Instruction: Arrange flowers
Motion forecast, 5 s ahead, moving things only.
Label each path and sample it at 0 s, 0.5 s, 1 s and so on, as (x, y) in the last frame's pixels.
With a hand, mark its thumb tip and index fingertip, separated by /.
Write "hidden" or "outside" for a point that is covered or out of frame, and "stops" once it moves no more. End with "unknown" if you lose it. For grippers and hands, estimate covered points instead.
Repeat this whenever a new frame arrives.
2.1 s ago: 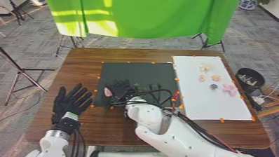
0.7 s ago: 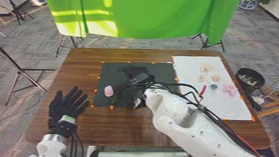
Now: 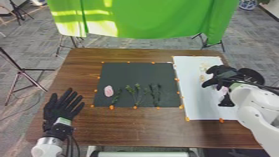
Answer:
small blue flower: (214, 87) (214, 87) (212, 88) (207, 87) (182, 79) (158, 72) (140, 70) (130, 76) (121, 82) (119, 85) (119, 86)
left: (54, 94)/(71, 89) (54, 95)/(70, 90) (55, 96)/(71, 90) (56, 96)/(71, 91) (58, 95)/(73, 90) (59, 95)/(76, 90) (61, 94)/(77, 89) (63, 92)/(79, 88) (65, 91)/(81, 87) (63, 92)/(79, 88) (62, 92)/(78, 88)
right: (203, 86)/(207, 72) (216, 90)/(214, 80) (213, 91)/(211, 84) (205, 90)/(204, 86) (182, 83)/(181, 78) (159, 75)/(157, 70) (141, 73)/(140, 67) (131, 79)/(130, 73) (122, 86)/(120, 79) (120, 89)/(117, 81) (120, 89)/(117, 82)

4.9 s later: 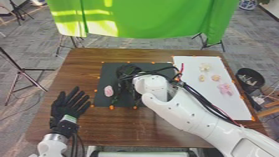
pink lily: (225, 89) (225, 89) (225, 89) (225, 89) (225, 89) (225, 89) hidden (225, 89) (225, 90) (219, 86) (193, 73)
left: (62, 92)/(78, 88) (62, 92)/(78, 88) (62, 92)/(77, 88) (61, 92)/(76, 88) (60, 93)/(76, 88) (58, 93)/(74, 89) (56, 93)/(72, 88) (56, 93)/(72, 88) (56, 93)/(72, 88) (56, 94)/(72, 89) (54, 96)/(71, 90)
right: (120, 89)/(117, 82) (120, 89)/(118, 82) (120, 87)/(118, 78) (120, 85)/(119, 75) (121, 80)/(122, 70) (132, 72)/(135, 63) (186, 75)/(190, 64) (214, 87)/(218, 77) (221, 94)/(223, 87) (214, 89)/(215, 82) (190, 76)/(189, 69)

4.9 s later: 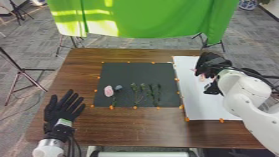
pink lily: (200, 72) (165, 77) (138, 82) (136, 85) (136, 86) (136, 86) hidden (136, 85) stops
left: (54, 96)/(71, 90) (55, 95)/(72, 90) (57, 95)/(73, 90) (58, 95)/(74, 90) (57, 95)/(73, 90) (57, 94)/(73, 90) (60, 90)/(76, 88) (58, 90)/(75, 88) (58, 90)/(75, 88) (58, 91)/(74, 88) (52, 93)/(70, 90)
right: (196, 75)/(196, 68) (164, 80)/(163, 73) (139, 84)/(136, 77) (139, 87)/(135, 79) (133, 88)/(130, 79) (114, 90)/(115, 79) (105, 98)/(108, 87) (102, 105)/(107, 90) (99, 105)/(104, 94) (101, 102)/(105, 88) (137, 76)/(140, 59)

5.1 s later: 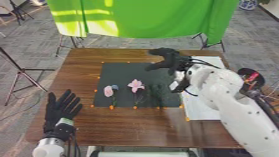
small yellow daisy: hidden (202, 78) (202, 79) (202, 80) (198, 79) (179, 70) hidden hidden (145, 96) stops
left: (51, 93)/(69, 90) (50, 95)/(68, 91) (52, 96)/(69, 91) (52, 96)/(69, 91) (53, 96)/(69, 91) (53, 96)/(69, 91) (55, 95)/(71, 91) (56, 95)/(71, 91) (55, 96)/(71, 91) (55, 97)/(70, 91) (62, 93)/(78, 89)
right: (146, 69)/(149, 52) (207, 76)/(210, 64) (202, 82)/(200, 70) (202, 87)/(199, 79) (199, 84)/(195, 78) (181, 74)/(177, 68) (153, 80)/(148, 75) (146, 87)/(141, 80) (159, 83)/(156, 72) (192, 76)/(194, 64) (215, 82)/(217, 71)

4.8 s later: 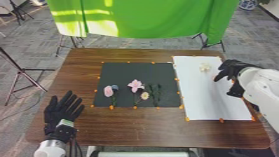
peach flower: (216, 78) (214, 81) (211, 78) (197, 73) (166, 79) (153, 83) (154, 85) stops
cream white flower: (205, 67) (205, 67) (205, 67) (205, 67) (205, 67) (205, 67) (205, 67) (205, 67) hidden (205, 68) (202, 72)
left: (54, 97)/(70, 92) (72, 87)/(88, 85) (84, 76)/(100, 75) (83, 69)/(99, 67) (79, 70)/(95, 67) (76, 70)/(91, 67) (72, 70)/(88, 67) (69, 70)/(84, 67) (71, 69)/(87, 66) (69, 70)/(86, 67) (69, 73)/(86, 69)
right: (215, 80)/(219, 69) (214, 84)/(214, 75) (212, 82)/(211, 75) (198, 78)/(196, 70) (169, 82)/(165, 75) (156, 86)/(152, 79) (159, 87)/(154, 78) (162, 86)/(157, 74) (185, 76)/(185, 63) (199, 74)/(199, 65) (201, 77)/(199, 70)

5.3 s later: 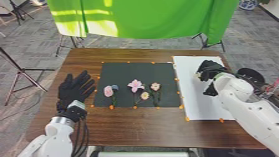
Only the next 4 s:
cream white flower: (201, 75) (179, 79) (166, 90) (166, 93) stops
left: (70, 75)/(86, 72) (68, 76)/(84, 73) (67, 76)/(83, 73) (60, 75)/(77, 71) (50, 74)/(67, 69) (46, 71)/(63, 64) (47, 64)/(63, 57) (54, 61)/(70, 53) (62, 59)/(78, 52)
right: (201, 80)/(197, 72) (181, 83)/(176, 75) (168, 92)/(163, 84) (169, 77)/(165, 73) (185, 48)/(180, 54) (213, 41)/(203, 45) (222, 44)/(209, 47) (225, 50)/(211, 53) (228, 54)/(213, 56)

